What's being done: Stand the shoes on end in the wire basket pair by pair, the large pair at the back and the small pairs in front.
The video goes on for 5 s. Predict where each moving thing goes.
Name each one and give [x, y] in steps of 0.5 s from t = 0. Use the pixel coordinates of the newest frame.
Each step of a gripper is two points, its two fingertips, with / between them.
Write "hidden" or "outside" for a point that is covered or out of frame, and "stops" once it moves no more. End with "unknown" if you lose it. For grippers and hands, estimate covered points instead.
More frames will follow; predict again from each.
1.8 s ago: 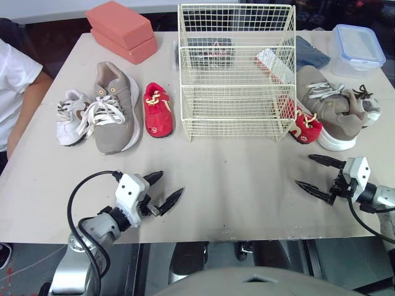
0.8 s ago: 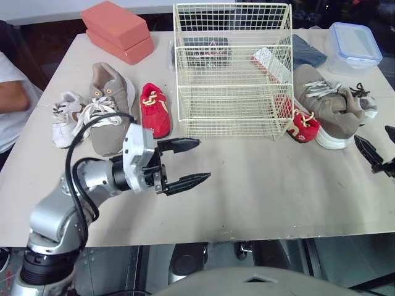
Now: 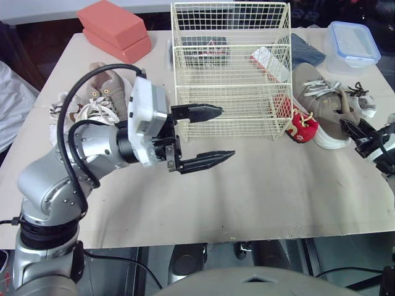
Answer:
large taupe sneaker: [325, 104] [300, 103] [276, 102] [249, 110] [223, 145] [219, 157] [230, 137] [262, 87] [256, 69] [254, 65] [259, 48]
left gripper: [223, 110]/[235, 152] [219, 110]/[226, 154] [214, 110]/[218, 157] [212, 110]/[212, 159] [218, 120]/[215, 158] [214, 131]/[213, 148] [210, 113]/[218, 126] [218, 77]/[229, 90] [215, 61]/[229, 70] [217, 58]/[229, 67] [204, 54]/[221, 69]
right gripper: [359, 120]/[340, 120] [343, 119]/[329, 118] [327, 118]/[319, 115] [309, 123]/[305, 119] [289, 145]/[281, 138] [278, 132]/[271, 143] [292, 91]/[286, 135] [314, 71]/[296, 110] [299, 42]/[274, 62] [296, 33]/[281, 38] [298, 24]/[286, 26]

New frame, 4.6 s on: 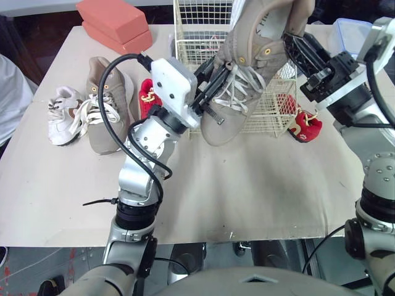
large taupe sneaker: [255, 64] [260, 44] [264, 23] [269, 3] [267, 15] [268, 28] [268, 36] [265, 38] stops
left gripper: [217, 58]/[230, 67] [200, 53]/[219, 70] [183, 48]/[209, 72] [166, 43]/[198, 75] [147, 54]/[181, 78] [151, 66]/[183, 88] [156, 70]/[186, 92] [151, 74]/[180, 95] [103, 73]/[133, 82] [69, 84]/[95, 83] [75, 97]/[95, 93]
right gripper: [296, 32]/[284, 35] [298, 21]/[287, 23] [300, 11]/[290, 12] [302, 0]/[293, 0] [296, 0]/[288, 0] [304, 0]/[299, 0] [314, 0]/[295, 7] [326, 8]/[284, 27] [285, 48]/[257, 79] [251, 79]/[232, 118] [241, 82]/[223, 122]

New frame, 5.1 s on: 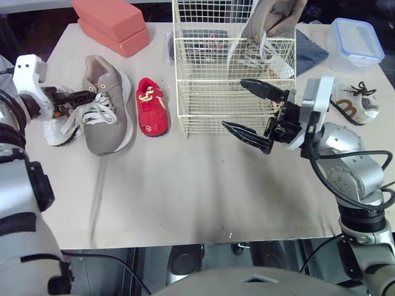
large taupe sneaker: [109, 107] [106, 108] [103, 108] [95, 99] [91, 60] [127, 16] [172, 5] [190, 15] [207, 24] [210, 31] [211, 35]
left gripper: [77, 99]/[96, 95] [93, 109]/[104, 107] [91, 109]/[97, 106] [78, 100]/[83, 96] [63, 55]/[68, 49] [62, 9]/[67, 1] outside outside [185, 3]/[196, 1] [176, 4]/[206, 14] [163, 14]/[200, 28]
right gripper: [239, 82]/[222, 122] [236, 80]/[217, 120] [236, 78]/[217, 118] [236, 77]/[217, 117] [238, 70]/[218, 110] [259, 53]/[232, 91] [287, 40]/[253, 73] [296, 37]/[260, 68] [306, 34]/[266, 64] [309, 31]/[268, 62] [334, 54]/[295, 77]

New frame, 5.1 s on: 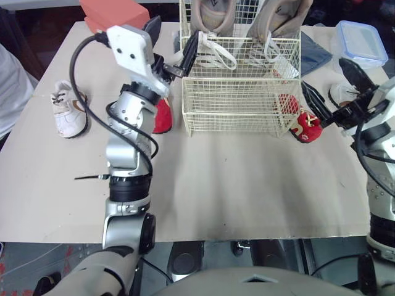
small red shoe: [299, 120] [299, 120] [298, 119] [301, 114] [305, 90] [292, 75] [236, 148] [227, 149] [228, 138] [241, 108] [244, 108]
left gripper: [160, 16]/[197, 30] [207, 76]/[226, 110] [219, 111]/[228, 147] [221, 117]/[227, 153] [216, 108]/[221, 144] [200, 92]/[206, 127] [203, 106]/[206, 141] [208, 132]/[208, 159] [207, 135]/[211, 148] [215, 114]/[224, 125] [218, 115]/[228, 126]
right gripper: [340, 59]/[302, 81] [331, 112]/[307, 131] [325, 125]/[307, 136] [322, 127]/[314, 132] [334, 112]/[327, 117] [333, 102]/[326, 107] [277, 144]/[274, 140] [264, 141]/[259, 136] [267, 136]/[261, 135] [278, 108]/[267, 141] [269, 95]/[256, 110]

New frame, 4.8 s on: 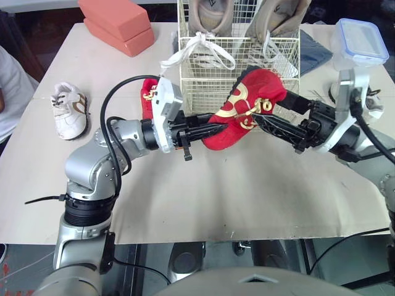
small red shoe: [244, 108] [244, 107] [261, 65] [285, 41] [271, 73] [276, 71] stops
small red shoe: [154, 106] [154, 106] hidden [154, 106] [154, 106] [154, 106] [154, 106] [154, 106] [154, 106] [153, 108] [145, 103]
left gripper: [218, 115]/[228, 126] [218, 115]/[228, 126] [210, 96]/[225, 118] [193, 73]/[214, 98] [193, 65]/[216, 92] [178, 71]/[200, 95] [136, 73]/[160, 86] [118, 80]/[140, 82] [132, 90]/[147, 88] [141, 99]/[148, 97] [134, 98]/[138, 96]
right gripper: [270, 94]/[252, 115] [268, 96]/[262, 102] [285, 60]/[279, 65] [307, 34]/[301, 38] [295, 57]/[286, 64] [331, 49]/[302, 57] [297, 62]/[272, 94] [269, 88]/[248, 125] [265, 94]/[244, 130] stops

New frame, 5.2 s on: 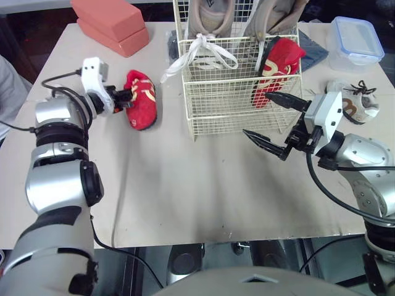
small red shoe: [141, 101] [139, 27] [175, 23] [191, 31] [201, 38] [210, 55] [214, 66] stops
left gripper: [130, 97]/[133, 94] [110, 16]/[116, 16] [143, 0]/[149, 0] [167, 11]/[172, 10] [182, 25]/[188, 24] [183, 44]/[205, 50] [181, 66]/[211, 74] [175, 65]/[204, 79] [178, 45]/[206, 74] [192, 68]/[213, 101] [203, 86]/[218, 122]
right gripper: [264, 94]/[243, 129] [272, 74]/[247, 112] [277, 66]/[250, 102] [282, 64]/[253, 100] [287, 64]/[257, 98] [289, 66]/[259, 98] [290, 67]/[260, 98] [324, 71]/[292, 94] [371, 81]/[341, 93] [367, 98]/[345, 105] [364, 111]/[348, 115]

